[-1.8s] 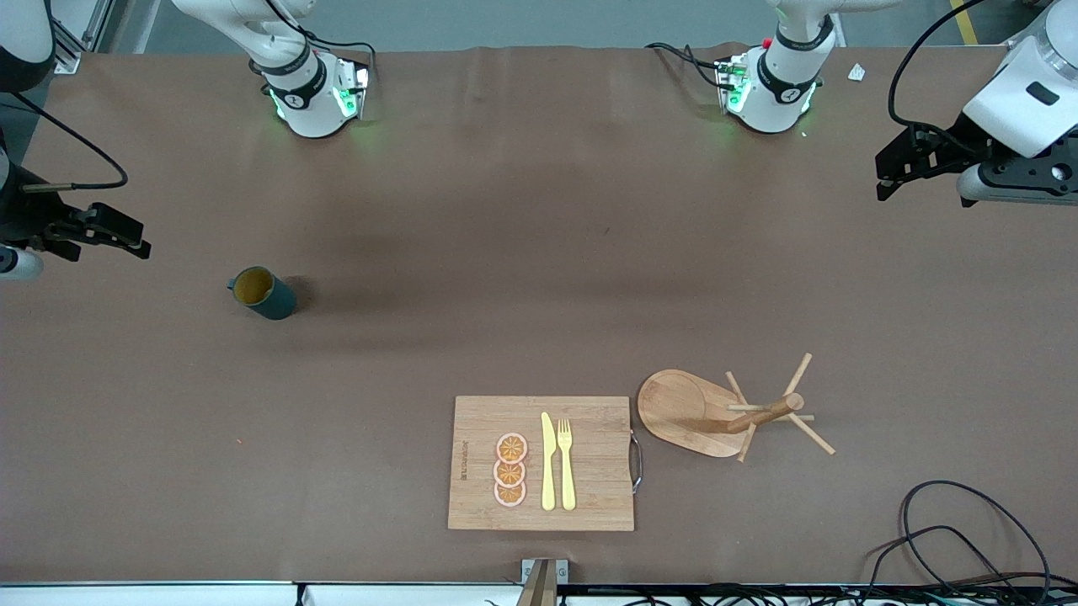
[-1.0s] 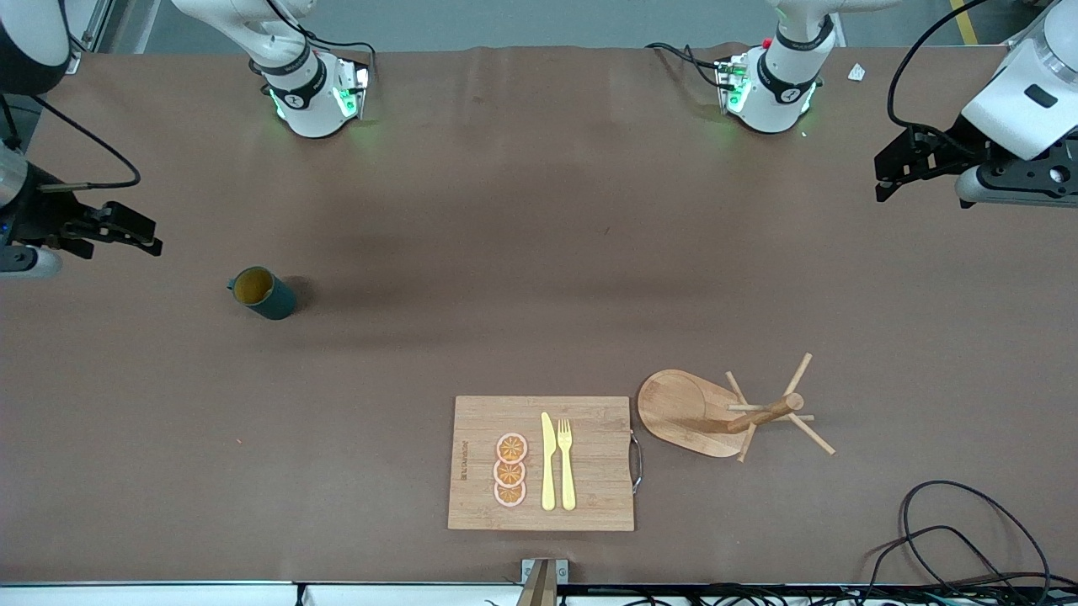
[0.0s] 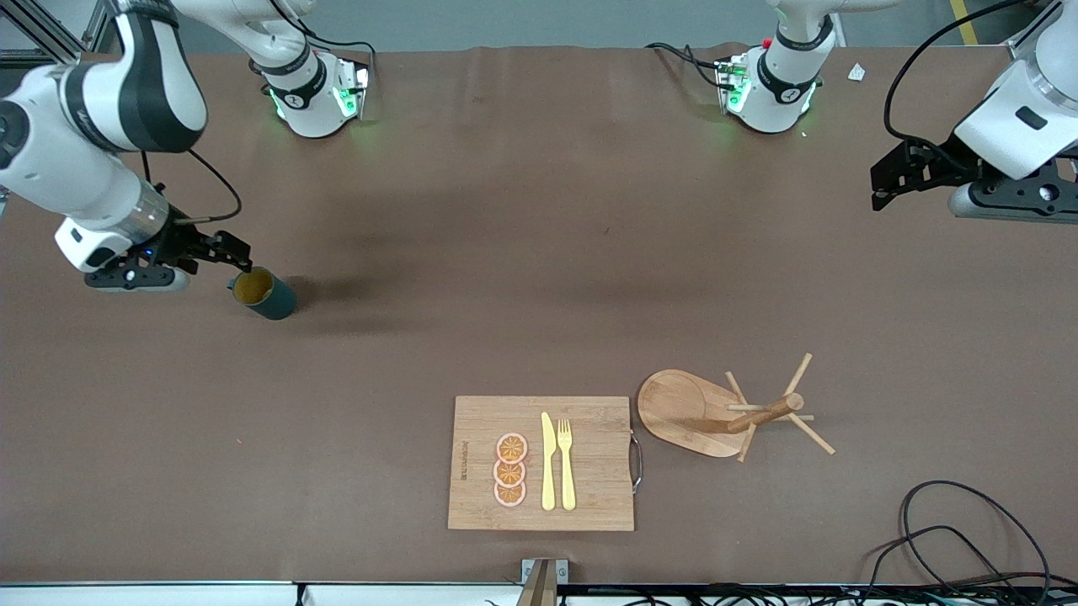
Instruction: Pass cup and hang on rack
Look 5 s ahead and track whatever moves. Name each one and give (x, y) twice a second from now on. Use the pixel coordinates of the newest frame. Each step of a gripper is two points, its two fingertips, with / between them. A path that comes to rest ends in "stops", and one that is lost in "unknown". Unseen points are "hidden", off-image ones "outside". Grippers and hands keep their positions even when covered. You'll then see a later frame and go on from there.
dark teal cup: (263, 293) (263, 293) (263, 293) (263, 293) (263, 293) (263, 293) (263, 293) (263, 293) (266, 293) (295, 294) (406, 282)
robot's right gripper: (195, 268)/(245, 266) (227, 295)/(274, 297) (235, 291)/(280, 294) (240, 287)/(284, 290) (248, 290)/(291, 293) (254, 289)/(295, 292) (269, 293)/(293, 295) (279, 295)/(281, 295) (280, 295)/(282, 295) (309, 294)/(311, 294) (407, 277)/(410, 277)

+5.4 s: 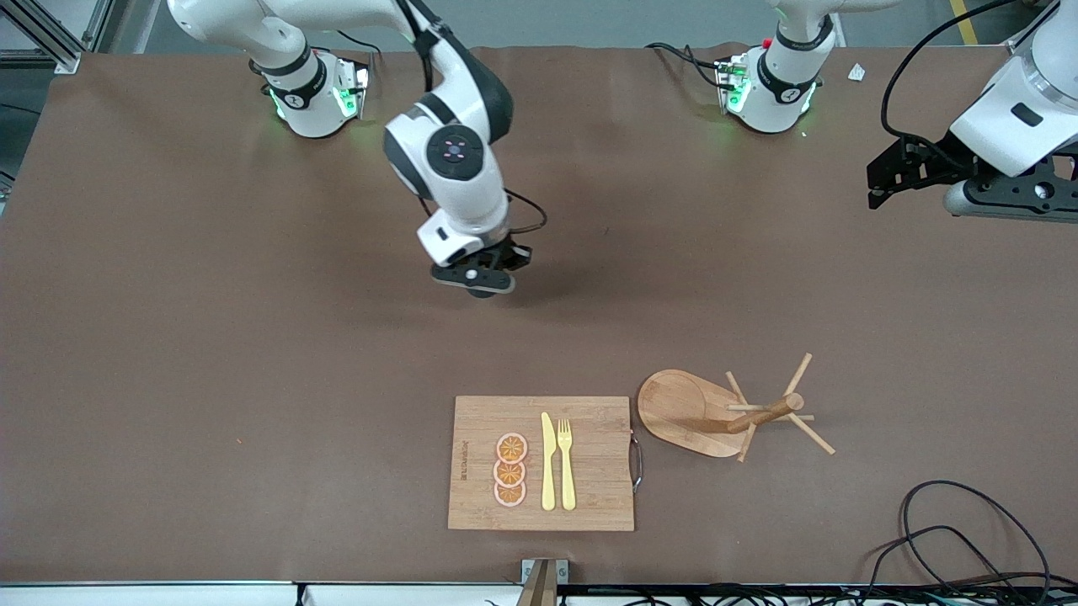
dark teal cup: (487, 273) (540, 262) (557, 250) (575, 239) (586, 230) (588, 227) stops
robot's left gripper: (873, 204)/(949, 210) (870, 210)/(944, 216) (866, 214)/(939, 221) (856, 223)/(927, 230) (855, 224)/(926, 231) (849, 225)/(920, 229) (836, 225)/(908, 228) (803, 207)/(875, 207) (752, 157)/(823, 152) (657, 116)/(723, 104) (572, 115)/(627, 100)
robot's right gripper: (497, 271)/(499, 271) (556, 263)/(558, 264) (579, 243)/(581, 244) (595, 236)/(596, 237) (602, 241)/(603, 243) (603, 237)/(604, 238) (598, 226)/(613, 244) (606, 211)/(633, 243) (539, 218)/(577, 247) (376, 258)/(432, 275) (229, 259)/(293, 264)

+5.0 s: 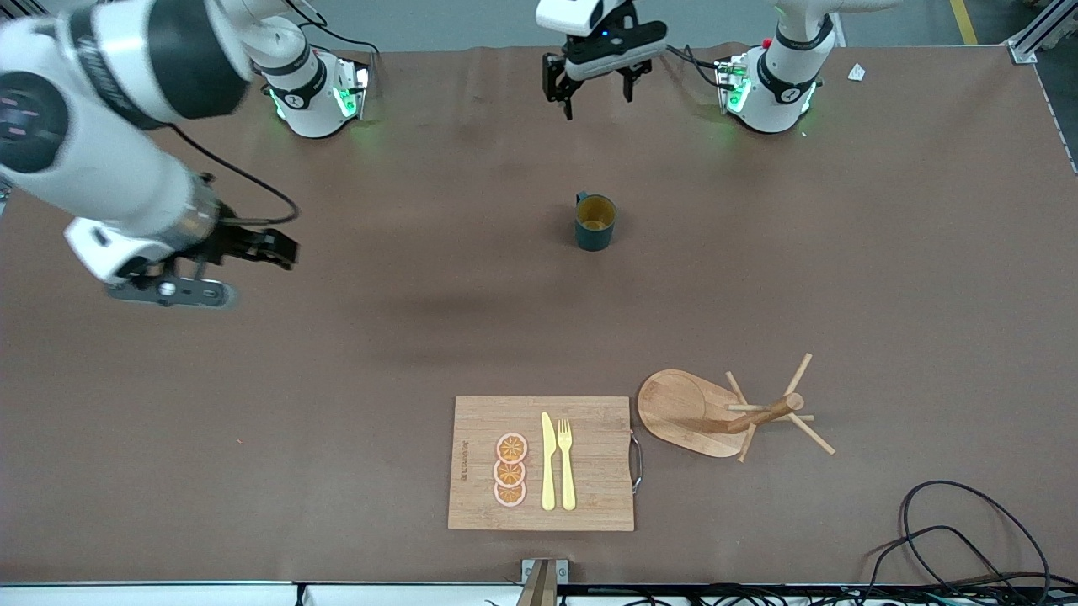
dark teal cup: (593, 222) (593, 222) (593, 222) (593, 222) (593, 222) (593, 222) (593, 222) (594, 222) (591, 233) (585, 248) (580, 263)
robot's left gripper: (570, 116)/(624, 100) (542, 149)/(588, 128) (541, 172)/(580, 149) (556, 178)/(592, 157) (571, 193)/(605, 172) (570, 197)/(604, 178) (570, 203)/(601, 186) (576, 208)/(600, 195) (578, 214)/(589, 208) (570, 229)/(579, 224) (558, 249)/(567, 242)
robot's right gripper: (221, 258)/(285, 262) (79, 234)/(147, 235) (49, 244)/(118, 246) (22, 246)/(92, 250) (56, 260)/(121, 258) (56, 260)/(121, 258) (54, 260)/(120, 257) stops

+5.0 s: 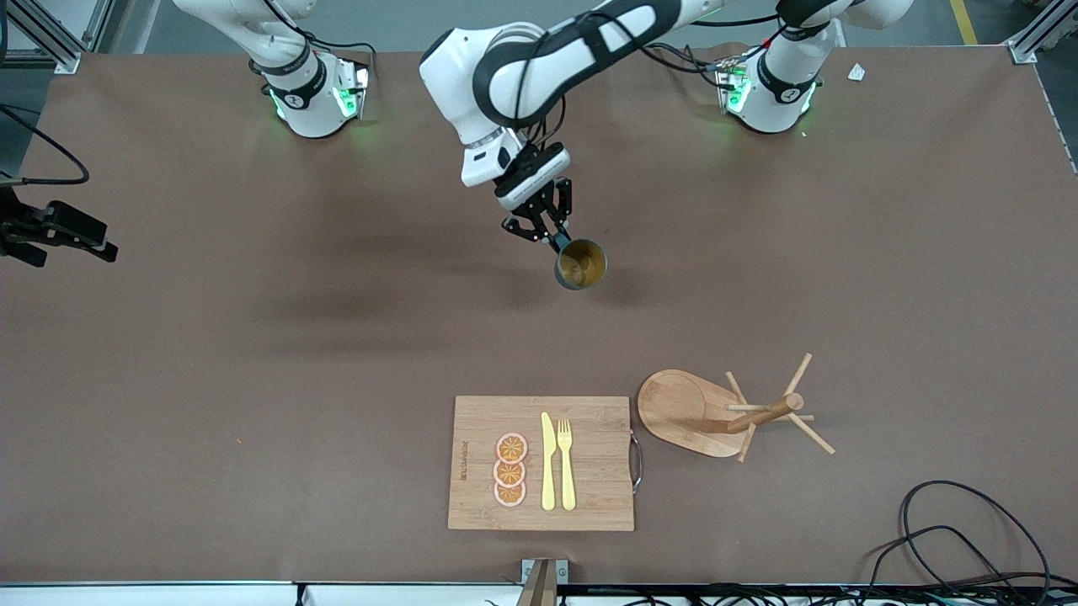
dark teal cup: (579, 263) (590, 272) (598, 290) (611, 313) (651, 350) (683, 387) (697, 401) (709, 407) (721, 411) (728, 412) (729, 412)
robot's left gripper: (558, 248)/(567, 241) (572, 255)/(581, 247) (589, 275)/(595, 265) (612, 302)/(616, 290) (677, 348)/(678, 333) (713, 391)/(711, 376) (720, 402)/(718, 387) (735, 409)/(733, 395) (747, 414)/(745, 400) stops
robot's right gripper: (46, 260)/(113, 256) (44, 259)/(109, 255) (32, 249)/(99, 247) stops

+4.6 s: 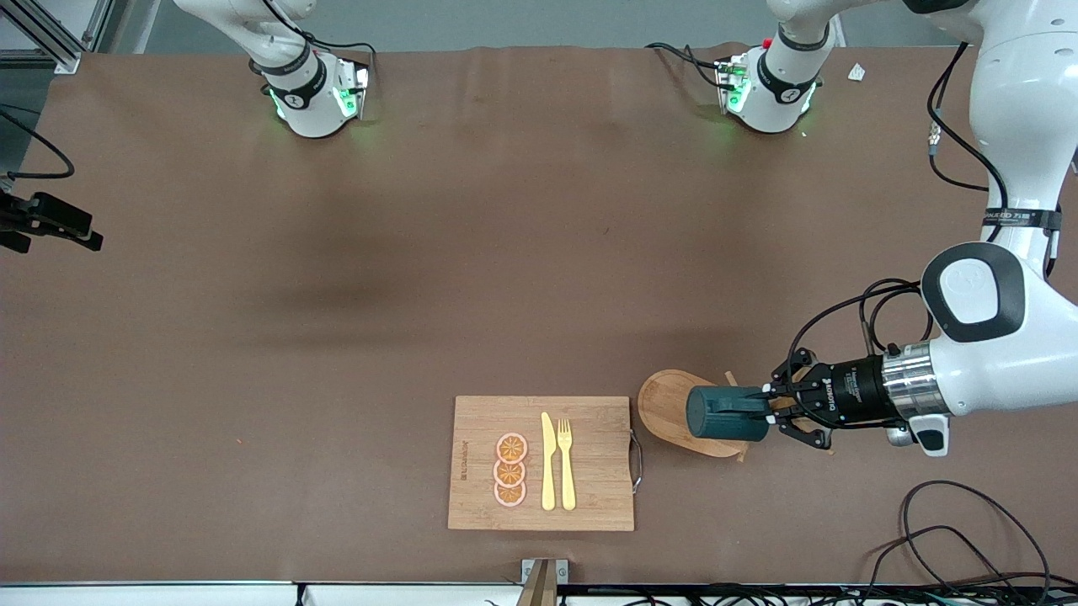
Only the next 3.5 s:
robot's left gripper: (752, 416)/(750, 402) (754, 420)/(751, 399) (769, 441)/(759, 379) (759, 378)/(775, 325) (795, 303)/(850, 282) (859, 227)/(934, 219) (891, 176)/(967, 173) (892, 160)/(965, 159)

